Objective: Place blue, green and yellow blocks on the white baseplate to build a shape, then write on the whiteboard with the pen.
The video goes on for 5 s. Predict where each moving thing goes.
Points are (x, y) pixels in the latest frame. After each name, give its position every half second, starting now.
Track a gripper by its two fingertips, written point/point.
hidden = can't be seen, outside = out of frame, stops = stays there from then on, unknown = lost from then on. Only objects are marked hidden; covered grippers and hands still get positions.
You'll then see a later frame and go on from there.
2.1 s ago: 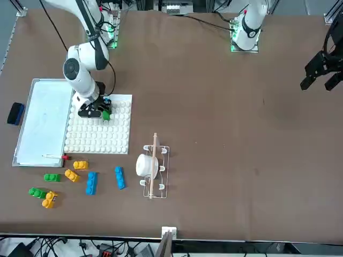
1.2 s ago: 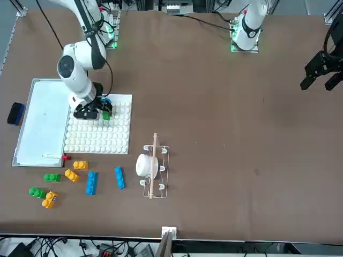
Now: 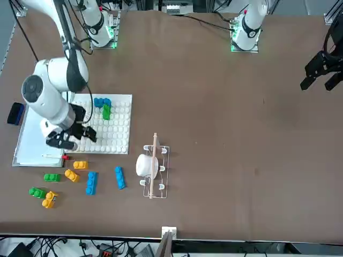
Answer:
long blue block: (92, 183) (92, 183) (92, 183) (92, 183) (92, 183) (92, 183) (92, 183) (91, 183) (89, 183) (89, 170) (88, 156)
left gripper: (79, 138)/(95, 140) (78, 158)/(94, 160) (78, 170)/(94, 172) (80, 178)/(94, 180) (82, 182)/(96, 185) (86, 184)/(97, 186) (87, 184)/(97, 186) (86, 184)/(96, 186) (85, 184)/(94, 186) (84, 169)/(92, 173) (84, 155)/(90, 161)

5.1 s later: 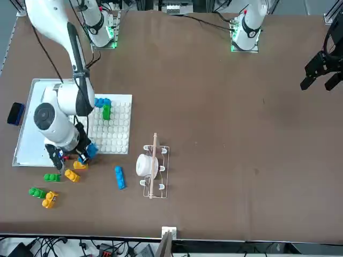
long blue block: (88, 153) (90, 144) (92, 135) (92, 130) (94, 127) (96, 123) (97, 122) stops
left gripper: (84, 151)/(89, 158) (86, 141)/(89, 150) (89, 131)/(89, 141) (89, 126)/(88, 137) (91, 123)/(90, 133) (92, 119)/(92, 129) (94, 118)/(93, 128) (95, 118)/(93, 128) stops

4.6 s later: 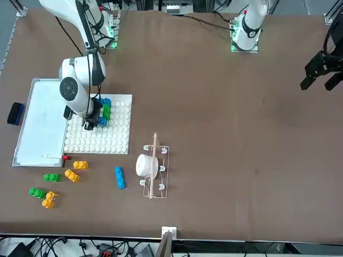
left gripper: (95, 117)/(94, 126) (96, 116)/(95, 126) (96, 116)/(95, 126) (97, 116)/(96, 126) (97, 116)/(96, 126) (97, 116)/(96, 126) (97, 116)/(96, 126) (97, 116)/(97, 126) (96, 115)/(95, 127) (94, 114)/(92, 128) (87, 116)/(85, 132)

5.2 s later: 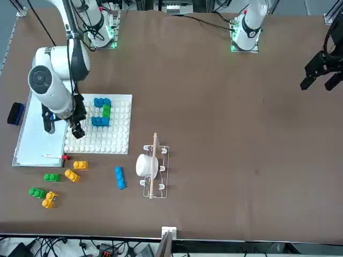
left gripper: (83, 118)/(81, 135) (78, 140)/(77, 156) (73, 154)/(72, 169) (75, 157)/(74, 170) (76, 158)/(74, 173) (77, 160)/(76, 174) (79, 160)/(78, 174) (80, 160)/(78, 173) stops

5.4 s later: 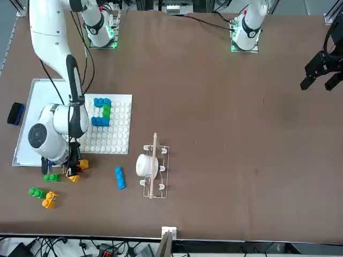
yellow block: (81, 165) (83, 154) (86, 144) (89, 137) (91, 132) stops
left gripper: (79, 161)/(78, 171) (79, 152)/(83, 161) (81, 142)/(89, 150) (84, 135)/(93, 141) (86, 130)/(95, 134) stops

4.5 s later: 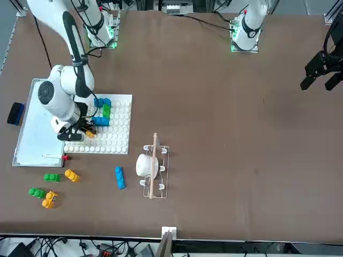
left gripper: (86, 128)/(96, 131) (86, 129)/(96, 132) (86, 130)/(96, 132) (87, 130)/(97, 133) (87, 130)/(97, 133) (87, 131)/(98, 133) (88, 131)/(98, 134) (88, 131)/(98, 134) (88, 132)/(99, 134) (86, 134)/(100, 136) (83, 138)/(98, 139)

